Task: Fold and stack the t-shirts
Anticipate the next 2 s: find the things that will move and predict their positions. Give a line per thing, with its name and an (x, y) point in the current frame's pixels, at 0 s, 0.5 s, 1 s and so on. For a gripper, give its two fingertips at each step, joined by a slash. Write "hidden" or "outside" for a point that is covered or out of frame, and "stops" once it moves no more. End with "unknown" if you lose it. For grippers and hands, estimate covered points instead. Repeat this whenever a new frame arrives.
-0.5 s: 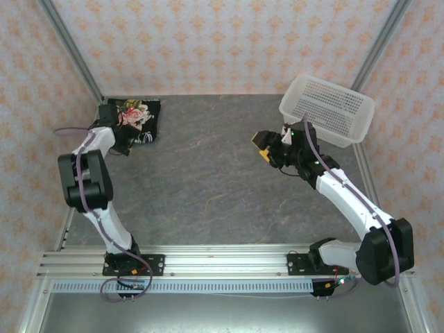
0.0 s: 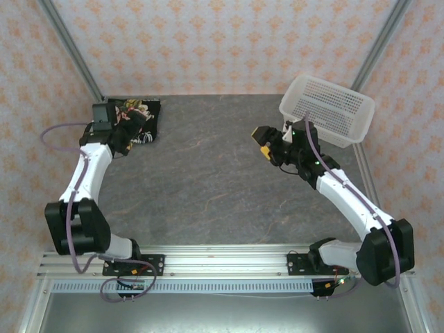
left gripper: (118, 136)/(129, 147) (100, 176)/(124, 181) (112, 182)/(145, 176) (122, 168)/(156, 162) (124, 161)/(157, 154)
right gripper: (251, 135)/(261, 149) (294, 151)/(316, 161) (300, 164)/(332, 172) (304, 156)/(336, 168) (303, 150)/(336, 162)

